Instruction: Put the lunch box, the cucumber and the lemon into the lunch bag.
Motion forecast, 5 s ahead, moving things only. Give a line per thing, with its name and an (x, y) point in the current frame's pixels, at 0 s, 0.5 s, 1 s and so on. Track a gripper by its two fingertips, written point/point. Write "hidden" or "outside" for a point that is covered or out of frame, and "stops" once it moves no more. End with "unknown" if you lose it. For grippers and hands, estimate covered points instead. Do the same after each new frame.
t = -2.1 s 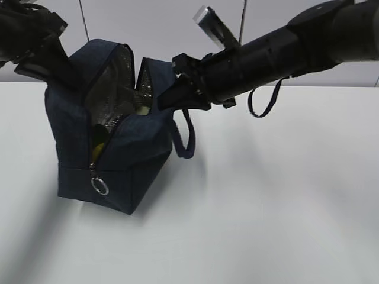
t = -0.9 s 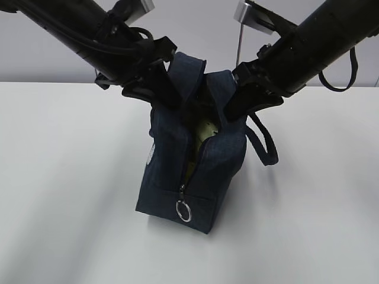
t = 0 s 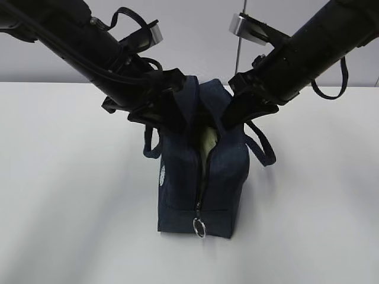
robot's left gripper: (174, 126)/(178, 124) (168, 126)/(182, 123) (163, 130)/(178, 127) (154, 115)/(169, 113) (143, 85)/(159, 84) (136, 45)/(153, 45) (143, 29)/(161, 30) (102, 45)/(121, 49) (86, 31)/(105, 33) (92, 28)/(110, 27) (97, 56)/(112, 63)
robot's right gripper: (223, 124)/(224, 124) (212, 120)/(223, 120) (209, 107)/(221, 108) (208, 85)/(220, 86) (216, 33)/(230, 35) (255, 3)/(273, 4) outside (369, 15)/outside (367, 59)/(377, 56) (360, 85)/(370, 80) (299, 206)/(321, 192)

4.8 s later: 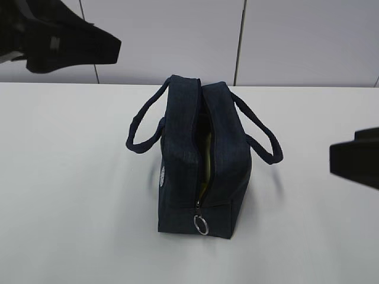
navy lunch bag: (202, 160) (202, 160) (202, 160) (202, 160) (203, 159) (204, 159) (206, 159) (210, 159) (209, 159) (207, 159) (202, 159)
robot's left gripper: (95, 42)/(111, 47) (98, 62)/(111, 68) (97, 64)/(110, 71) (94, 65)/(107, 72) (94, 65)/(107, 72) (93, 64)/(106, 72) (92, 66)/(105, 73) (92, 65)/(105, 73) (93, 65)/(105, 73) (89, 70)/(101, 78) (84, 120)/(96, 130)
robot's right gripper: (333, 162)/(351, 148) (264, 208)/(284, 196) (213, 234)/(233, 219) (206, 240)/(229, 224) (193, 243)/(215, 229) (182, 231)/(201, 222) (189, 226)/(201, 221) (194, 241)/(198, 240) (190, 245)/(190, 245) (183, 236)/(183, 236) (175, 229)/(175, 229)

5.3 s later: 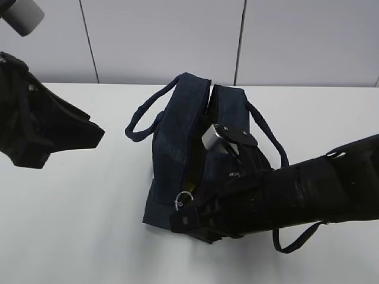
navy lunch bag: (199, 159) (194, 161) (190, 163) (188, 163) (188, 163) (188, 163) (188, 163) (189, 163) (189, 163) (188, 164) (185, 167)
robot's left gripper: (84, 122)/(95, 133) (84, 122)/(95, 132) (82, 148)/(94, 158) (100, 159)/(112, 167) (107, 164)/(126, 174) (120, 157)/(140, 168) (134, 173)/(153, 184) (145, 170)/(154, 175) (151, 172)/(151, 172) (152, 174)/(152, 174) (146, 194)/(146, 194)
robot's right gripper: (172, 226)/(172, 226) (167, 212)/(167, 212) (164, 199)/(164, 199) (164, 199)/(164, 199) (164, 199)/(164, 199) (164, 199)/(164, 199) (163, 199)/(163, 199) (163, 199)/(163, 199) (163, 199)/(163, 199) (158, 187)/(158, 187) (154, 176)/(154, 176)

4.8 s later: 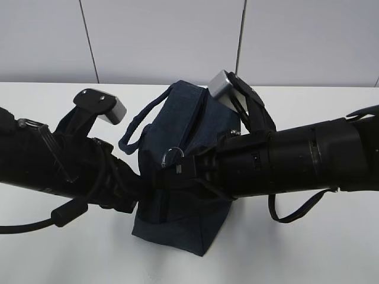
navy lunch bag: (186, 167) (183, 168) (182, 168) (182, 168) (182, 168) (180, 168) stops
robot's left gripper: (148, 189)/(148, 189) (146, 195)/(146, 196) (146, 196)/(146, 196) (146, 196)/(146, 196) (146, 195)/(146, 195) (139, 192)/(139, 192) (136, 190)/(136, 190) (136, 195)/(136, 195) stops
robot's right gripper: (156, 182)/(156, 182) (152, 160)/(152, 160) (158, 143)/(158, 143) (164, 124)/(164, 124) (170, 114)/(170, 114) (171, 113)/(171, 113) (173, 104)/(173, 104) (188, 86)/(188, 86) (173, 62)/(175, 63) (162, 67)/(177, 70) (167, 86)/(182, 88)

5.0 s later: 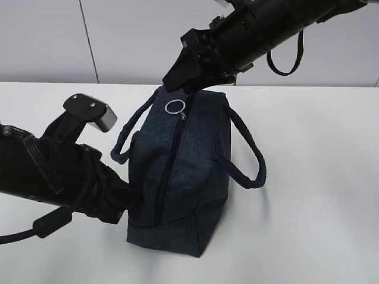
robot's right gripper: (168, 86)/(182, 88) (170, 104)/(184, 106) (173, 110)/(182, 111) (171, 110)/(177, 111) (169, 109)/(171, 109) (157, 114)/(167, 117) (155, 112)/(164, 115) (159, 116)/(167, 118) (164, 118)/(165, 118) (162, 108)/(162, 108) (163, 86)/(163, 86)

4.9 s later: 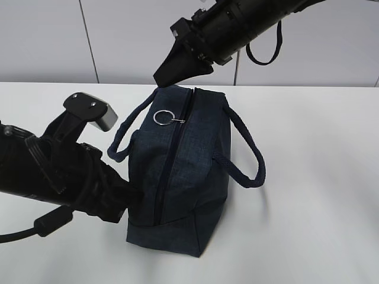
navy lunch bag: (178, 169) (178, 169) (178, 170) (178, 170) (178, 171) (178, 171) (179, 169) (179, 168) (176, 170) (168, 175) (159, 183)
robot's left gripper: (135, 193)/(135, 193) (135, 193)/(135, 193) (135, 193)/(135, 193) (136, 193)/(136, 193) (136, 193)/(136, 193) (136, 193)/(136, 193) (136, 192)/(136, 192) (136, 192)/(136, 192) (131, 196)/(131, 196) (122, 200)/(122, 200) (108, 213)/(108, 213)
robot's right gripper: (158, 82)/(158, 82) (158, 87)/(174, 90) (148, 105)/(172, 105) (161, 120)/(184, 114) (160, 127)/(180, 122) (166, 130)/(172, 128) (173, 105)/(173, 105) (179, 101)/(179, 101) (182, 97)/(182, 97) (181, 87)/(181, 87) (183, 82)/(183, 82)

